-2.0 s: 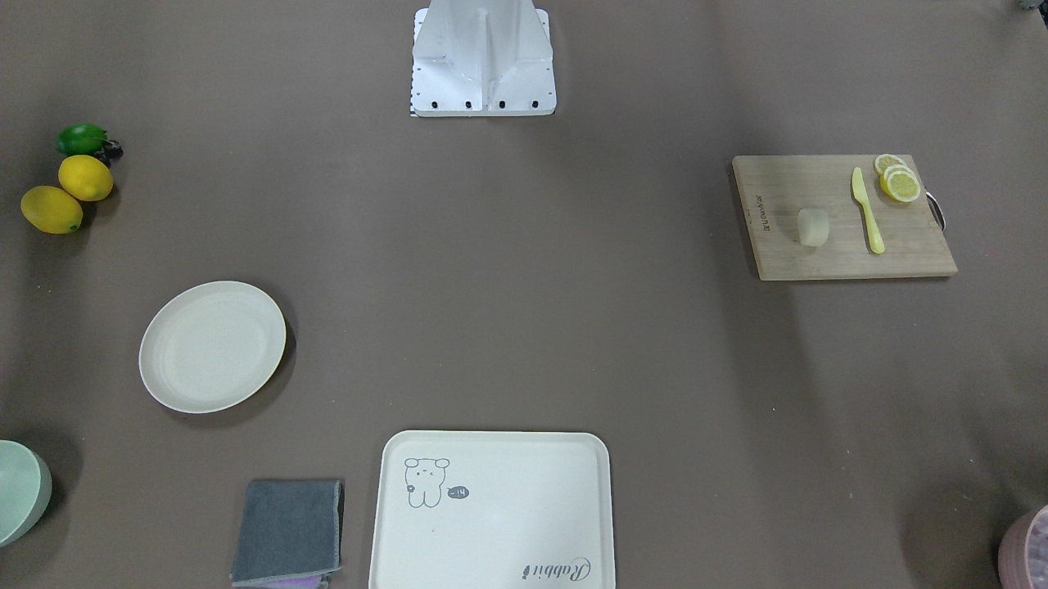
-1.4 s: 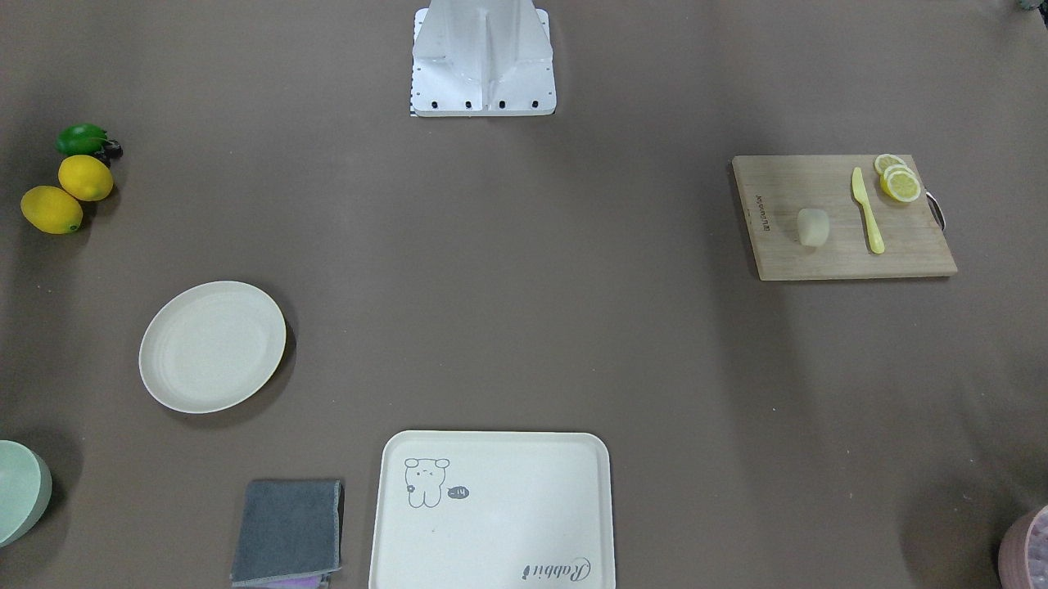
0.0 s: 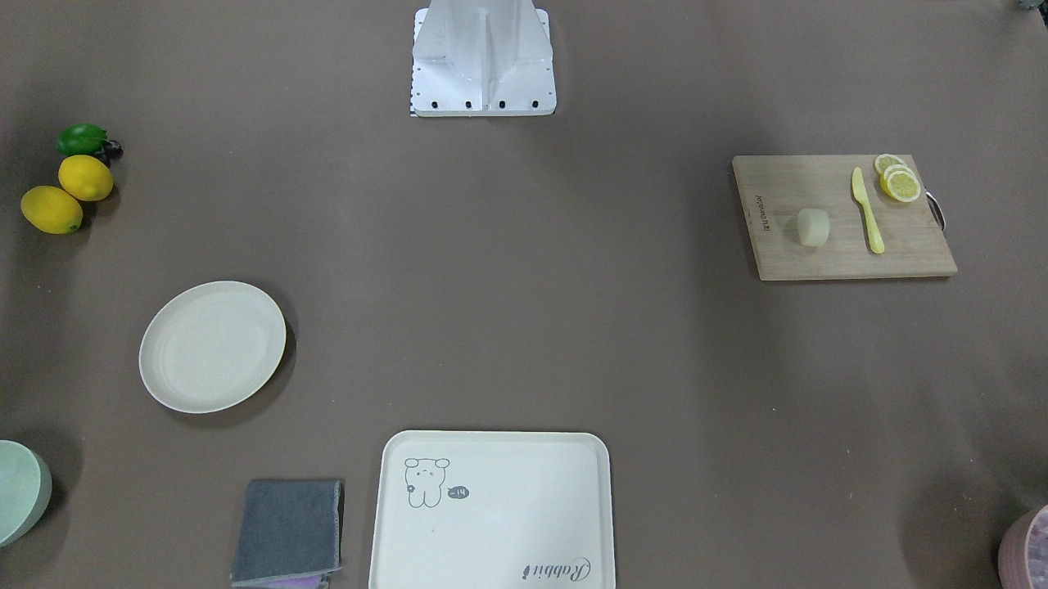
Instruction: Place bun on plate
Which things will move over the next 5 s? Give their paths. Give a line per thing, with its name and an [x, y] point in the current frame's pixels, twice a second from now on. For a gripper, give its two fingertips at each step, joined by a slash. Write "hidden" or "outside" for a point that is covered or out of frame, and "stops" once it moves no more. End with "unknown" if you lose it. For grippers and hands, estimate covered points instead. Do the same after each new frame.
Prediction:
round cream plate: [213, 345] [213, 345] [213, 345] [213, 345] [213, 345] [213, 345] [213, 345] [213, 344] [215, 341] [216, 338] [287, 320]
robot's right gripper: outside outside outside outside [60, 304]/outside [128, 342]/[75, 354] [136, 354]/[97, 362] [150, 351]/[110, 359] [163, 347]/[130, 354] [152, 350]/[149, 350] [204, 349]/[201, 350]

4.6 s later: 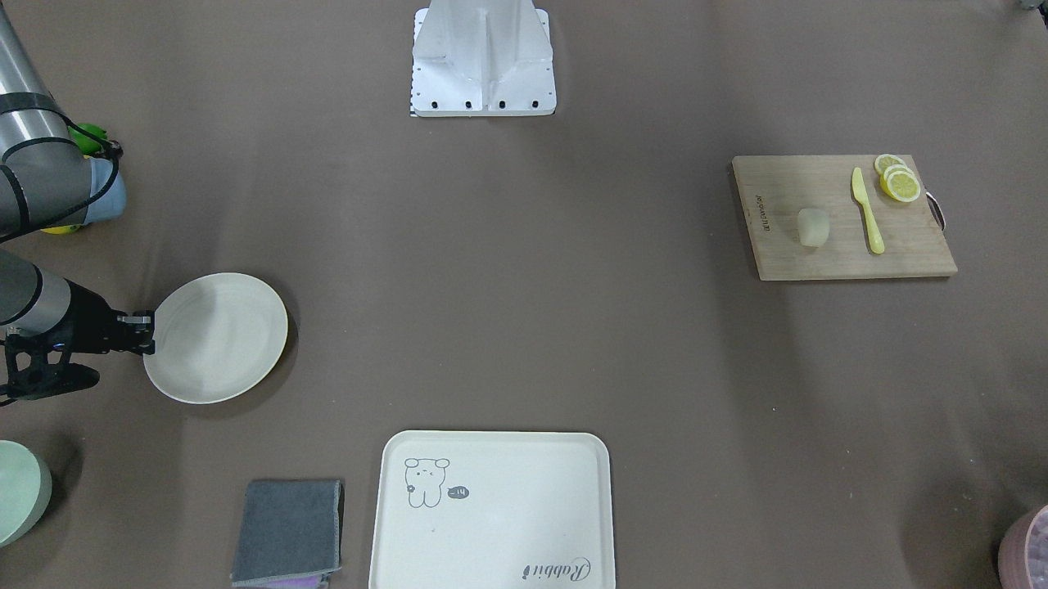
round cream plate: [216, 337] [312, 314] [409, 292] [456, 276] [486, 262] [493, 260] stops
small pale bun: [812, 226] [812, 226] [812, 226] [812, 226] [812, 226] [812, 227] [811, 228] [776, 231] [646, 238] [544, 248] [499, 260]
robot's left gripper: outside outside/[1034, 268] [966, 248]/[914, 252] [884, 238]/[836, 243] [842, 232]/[797, 237] [830, 229]/[787, 232] [819, 231]/[790, 233] [799, 234]/[787, 234] [665, 252]/[653, 254] [539, 241]/[525, 243] [497, 277]/[483, 279]
robot's right gripper: [156, 349]/[153, 350] [236, 344]/[233, 344] [348, 298]/[345, 299] [413, 268]/[411, 269] [435, 259]/[433, 260] [443, 258]/[427, 260] [456, 256]/[408, 264] [454, 261]/[400, 270] [402, 292]/[346, 300] [311, 324]/[252, 335] [285, 313]/[227, 325]

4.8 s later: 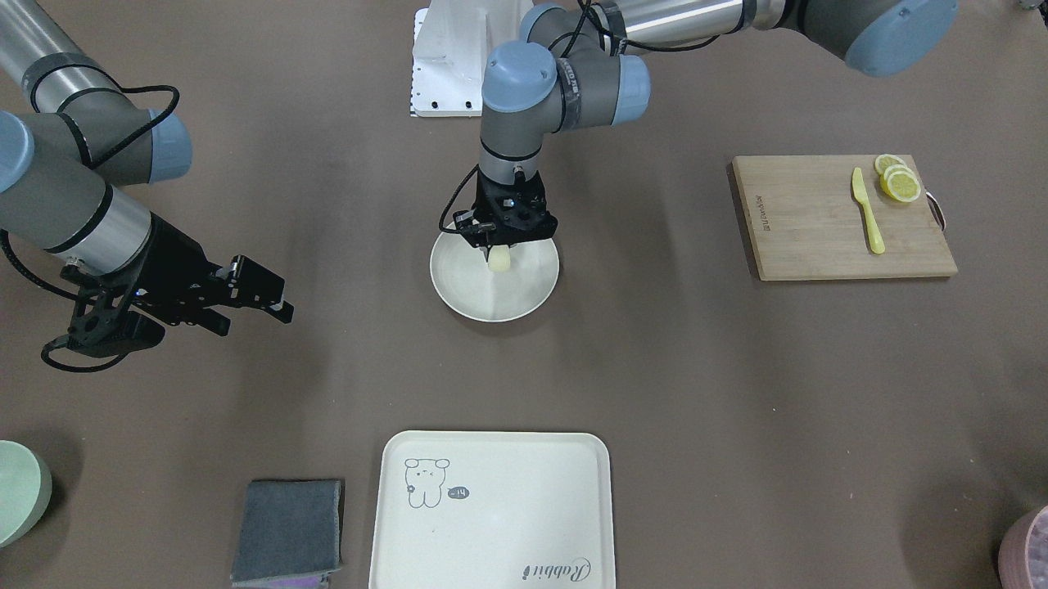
small pale bun: [499, 255] [498, 265] [496, 275] stops
robot's left gripper: [503, 261]/[489, 263] [501, 284]/[485, 286] [522, 263]/[465, 265] [685, 252]/[621, 252] [941, 250]/[873, 241] outside outside outside outside outside outside
robot's right gripper: [290, 317]/[231, 329] [285, 308]/[227, 321] [276, 300]/[219, 312] [248, 301]/[191, 313] [151, 292]/[93, 305] outside outside outside outside outside outside

